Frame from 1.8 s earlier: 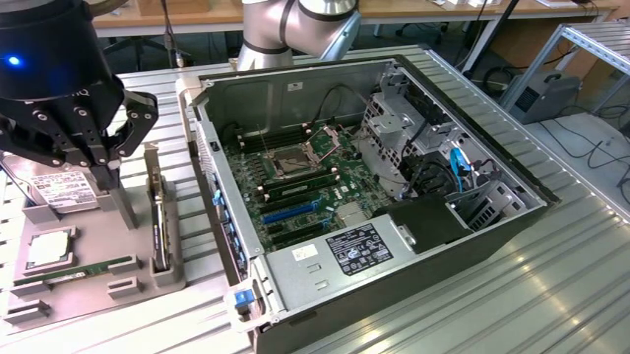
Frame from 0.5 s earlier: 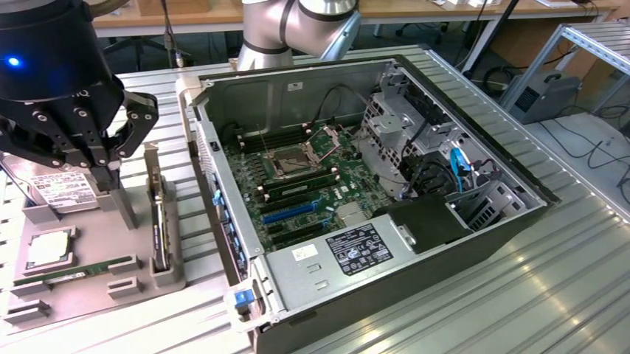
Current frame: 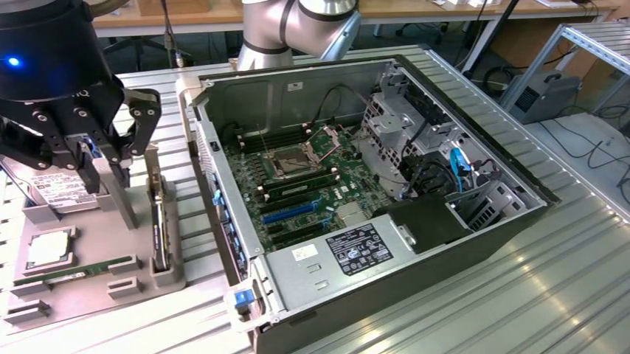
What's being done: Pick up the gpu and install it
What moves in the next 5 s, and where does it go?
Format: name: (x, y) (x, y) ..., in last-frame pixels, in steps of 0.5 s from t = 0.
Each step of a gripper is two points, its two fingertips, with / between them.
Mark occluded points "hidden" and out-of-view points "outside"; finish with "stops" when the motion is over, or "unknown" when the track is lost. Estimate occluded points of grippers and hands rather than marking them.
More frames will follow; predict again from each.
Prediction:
gripper: (123, 182)/(99, 186) (129, 180)/(92, 186) (130, 181)/(93, 187) (131, 182)/(94, 188) (132, 183)/(96, 190) (132, 184)/(96, 191) (133, 186)/(97, 192) (134, 187)/(98, 193) stops

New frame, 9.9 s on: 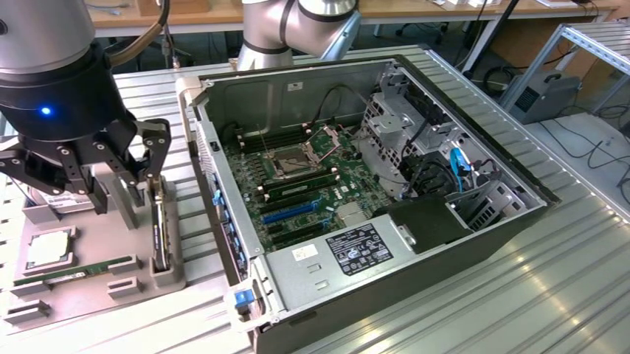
gripper: (139, 200)/(106, 207) (140, 201)/(106, 208) (141, 204)/(108, 210) (144, 210)/(112, 217) (145, 213)/(113, 219) (145, 214)/(114, 221) stops

